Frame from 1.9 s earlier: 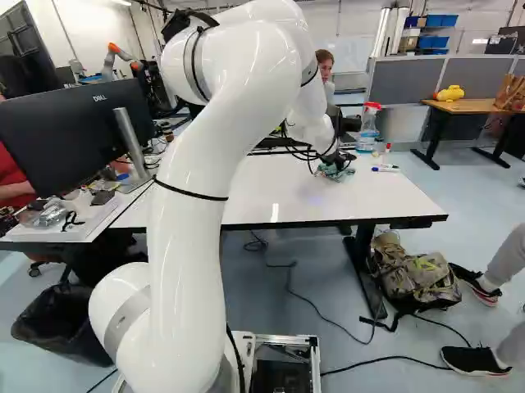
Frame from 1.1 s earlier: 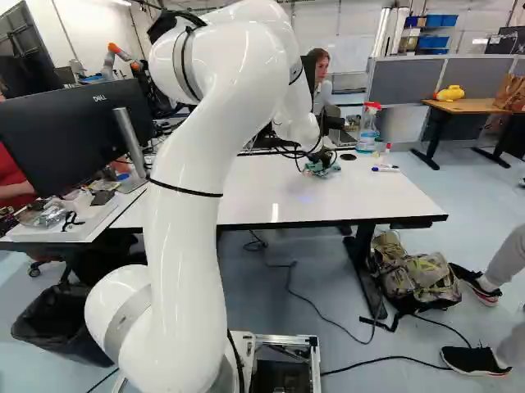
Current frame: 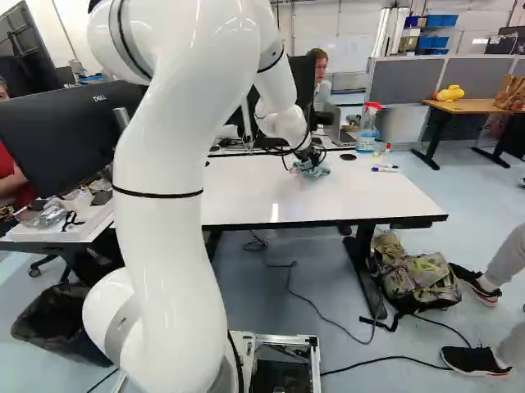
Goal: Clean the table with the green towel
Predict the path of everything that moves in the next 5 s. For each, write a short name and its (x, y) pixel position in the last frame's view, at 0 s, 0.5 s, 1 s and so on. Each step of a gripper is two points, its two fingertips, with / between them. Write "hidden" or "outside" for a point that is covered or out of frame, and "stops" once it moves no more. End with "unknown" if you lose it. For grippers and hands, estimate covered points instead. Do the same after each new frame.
green towel: (311, 169) (301, 162) (292, 166) (289, 168) (290, 167) (296, 165) (306, 162) (313, 160) (313, 165) (314, 170) (315, 170)
robot's right gripper: (313, 166)/(319, 167) (302, 159)/(308, 160) (293, 163)/(300, 164) (290, 165)/(297, 166) (290, 165)/(297, 166) (297, 162)/(304, 163) (308, 159)/(314, 160) (315, 156)/(322, 157) (314, 162)/(320, 163) (314, 168)/(320, 170) (316, 168)/(322, 170)

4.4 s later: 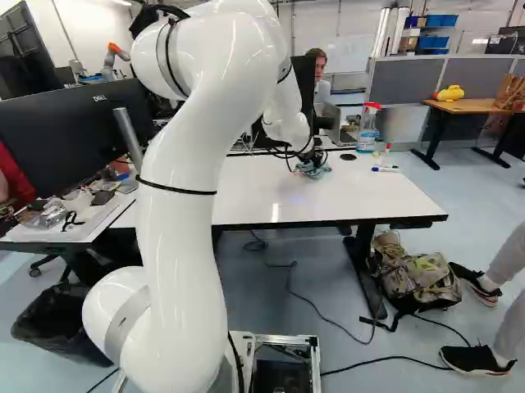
green towel: (313, 170) (314, 170) (316, 170) (317, 170) (319, 173) (326, 173) (326, 169) (317, 170) (314, 170) (307, 169) (299, 173)
robot's right gripper: (314, 168)/(320, 169) (314, 168)/(320, 170) (324, 168)/(330, 169) (317, 167)/(323, 169) (318, 172)/(324, 174) (328, 171)/(334, 173) (326, 167)/(332, 168) (317, 169)/(323, 170) (315, 166)/(321, 167) (308, 165)/(314, 166) (301, 170)/(307, 171)

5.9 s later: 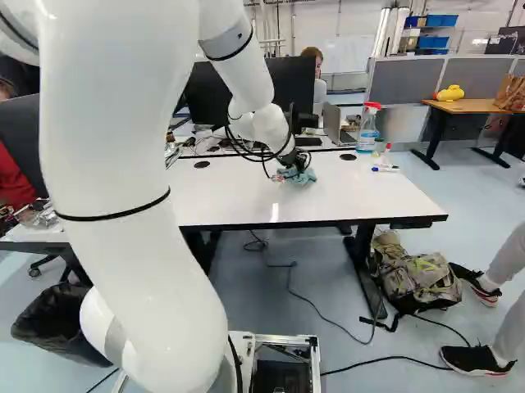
green towel: (296, 176) (288, 168) (276, 165) (263, 164) (251, 164) (239, 165) (227, 165) (214, 166) (201, 167) (188, 169) (174, 171)
robot's right gripper: (298, 172)/(304, 174) (289, 165)/(296, 166) (277, 161)/(284, 162) (265, 161)/(271, 162) (252, 161)/(259, 162) (240, 161)/(247, 161) (228, 162)/(235, 162) (216, 163)/(223, 163) (203, 165)/(210, 164) (190, 166)/(197, 165) (176, 169)/(184, 167)

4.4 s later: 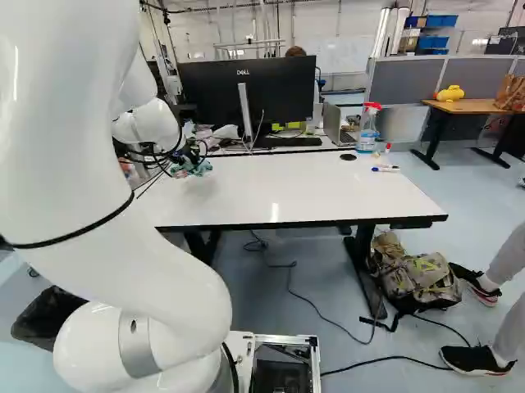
green towel: (191, 169) (177, 170) (163, 173) (150, 177) (145, 184) (151, 197) stops
robot's right gripper: (193, 166)/(200, 165) (179, 168)/(186, 167) (165, 171)/(172, 170) (150, 176)/(158, 174) (144, 179)/(152, 177) (136, 180)/(159, 174) (128, 181)/(167, 171) (140, 180)/(178, 172) (155, 178)/(192, 171) (170, 175)/(206, 170) (184, 173)/(219, 169)

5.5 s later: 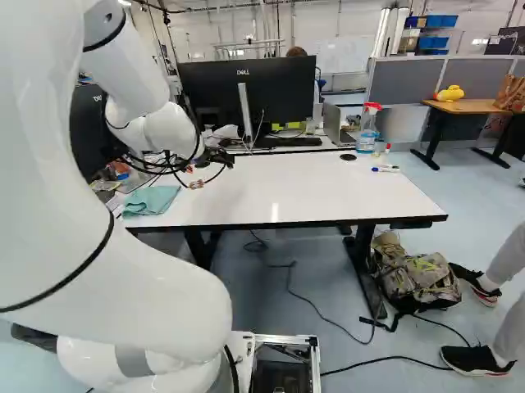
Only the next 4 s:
robot's right gripper: (198, 171)/(232, 169) (211, 169)/(245, 168) (224, 168)/(258, 168) (224, 169)/(258, 169) (225, 171)/(259, 171) (226, 175)/(260, 175) (226, 180)/(261, 180) (225, 185)/(261, 185) (224, 187)/(261, 187)

